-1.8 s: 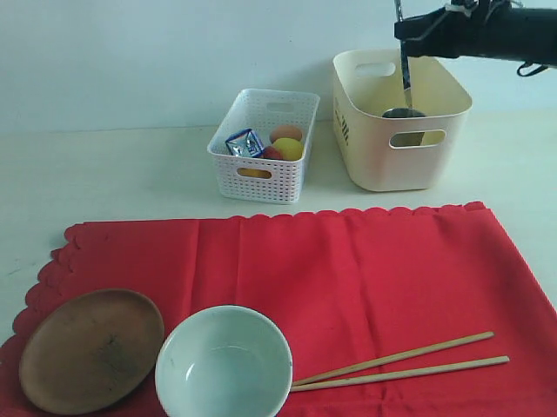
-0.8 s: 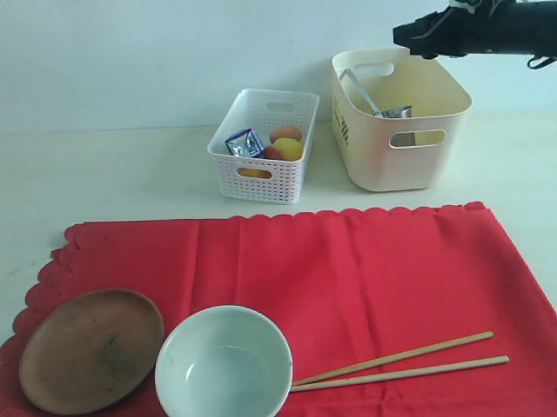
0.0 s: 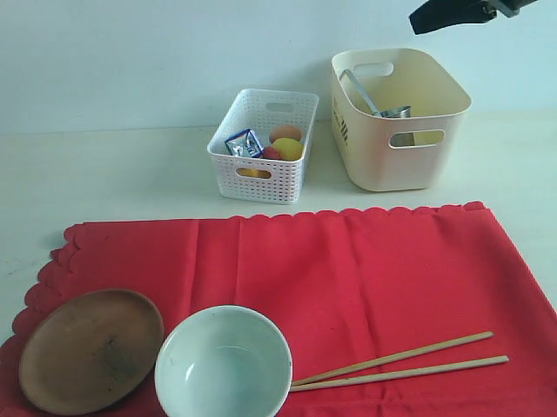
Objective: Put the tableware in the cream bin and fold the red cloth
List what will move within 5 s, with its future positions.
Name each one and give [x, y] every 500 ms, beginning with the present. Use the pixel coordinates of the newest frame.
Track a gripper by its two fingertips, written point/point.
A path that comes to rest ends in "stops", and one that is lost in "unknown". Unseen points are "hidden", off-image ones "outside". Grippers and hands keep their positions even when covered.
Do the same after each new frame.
pale green bowl: [224, 363] [224, 363] [224, 363] [224, 363] [225, 363] [222, 352] [225, 285] [262, 159] [335, 46] [388, 36] [397, 79]
robot's right gripper: [413, 22]/[413, 22] [411, 80]/[411, 80] [340, 151]/[341, 151] [276, 237]/[276, 237] [267, 321]/[280, 293] [252, 334]/[254, 330] [240, 257]/[243, 254] [296, 137]/[300, 134] [376, 19]/[380, 17] [421, 21]/[425, 20] [429, 65]/[432, 63]

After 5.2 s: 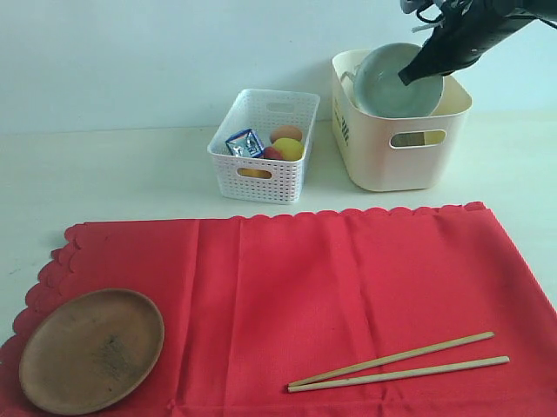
pale green bowl: [399, 84] [385, 93] [386, 115] [386, 124] stops
brown wooden plate: [91, 351] [91, 351] [91, 351] [91, 351] [91, 351] [91, 351] [91, 351] [91, 351] [88, 352] [74, 357] [84, 371]
robot's right gripper: [427, 68]/[433, 64] [414, 49]/[462, 27] outside outside outside [127, 166]/[181, 145] [83, 262]/[138, 227] [107, 300]/[156, 267] [113, 338]/[163, 309] [116, 350]/[151, 332] [133, 342]/[139, 338]

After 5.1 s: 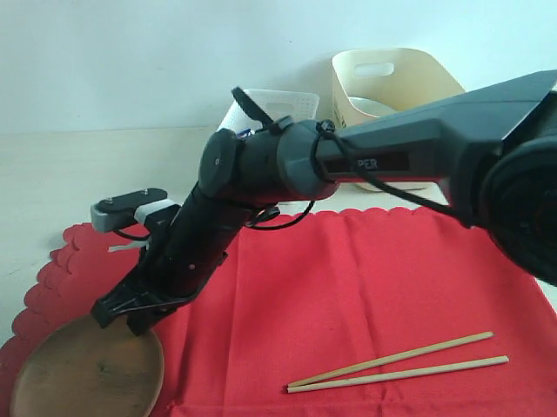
brown wooden plate: [87, 374] [141, 277] [260, 151] [375, 59] [401, 81] [394, 107] stops
robot's right gripper: [133, 331]/[139, 328] [167, 216]/[172, 212] [283, 101]/[288, 99] [426, 8]/[431, 9] [439, 61]/[444, 62] [424, 57]/[450, 63] [449, 17]/[475, 22] [483, 53]/[512, 55] [442, 149]/[464, 139] [402, 346]/[398, 309] [426, 393]/[414, 332]

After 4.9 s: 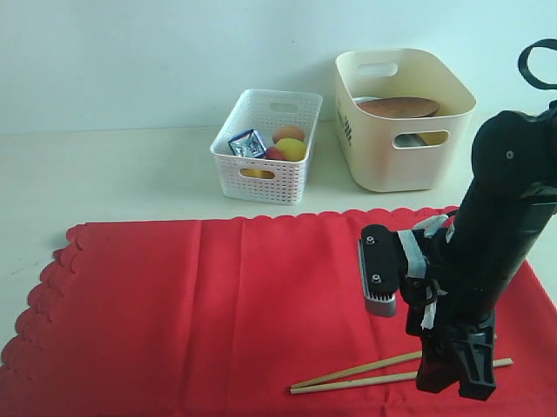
wooden chopstick: [394, 361] [394, 361] [394, 361] [406, 354] [416, 253] [427, 151] [438, 50] [396, 41] [372, 63] [347, 99] [347, 99]
wooden chopstick: [401, 377] [401, 377] [401, 377] [419, 361] [427, 257] [435, 153] [444, 49] [401, 41] [377, 63] [350, 99] [350, 99]
robot's right gripper: [427, 391]/[416, 336] [426, 388]/[407, 325] [426, 394]/[411, 343] [436, 374]/[433, 359] [423, 341]/[427, 329] [401, 230]/[410, 219] [425, 26]/[439, 24] [385, 23]/[396, 23] [369, 87]/[379, 86] [367, 89]/[393, 82] [412, 23]/[426, 21]

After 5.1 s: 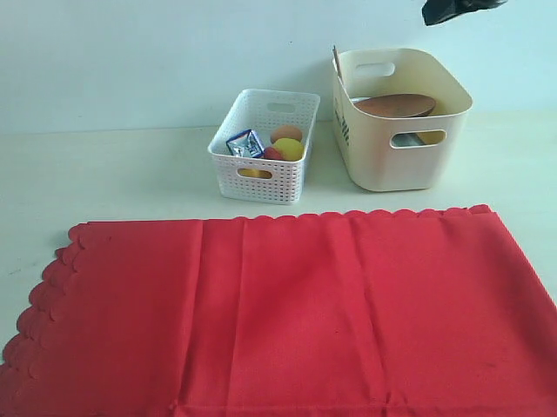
robot's right gripper: [426, 15]/[432, 14] [506, 15]/[506, 15] outside outside outside outside outside stops

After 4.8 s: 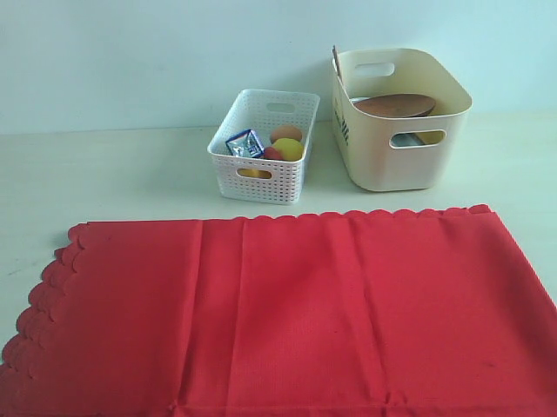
red scalloped cloth: [286, 319] [286, 319] [286, 319] [286, 319] [286, 319] [286, 319] [286, 319] [286, 318] [285, 314] [280, 305] [278, 299]
robot's left gripper: outside outside outside/[1, 296] [7, 328]/[66, 325] [30, 341]/[83, 329] [30, 343]/[82, 330] [34, 344]/[84, 331] [87, 326]/[117, 314] [116, 255]/[117, 255] [104, 171]/[105, 171] [156, 166]/[157, 166]
robot's right gripper: outside outside outside outside outside outside outside outside outside [499, 256]/[500, 256] [472, 312]/[472, 312]

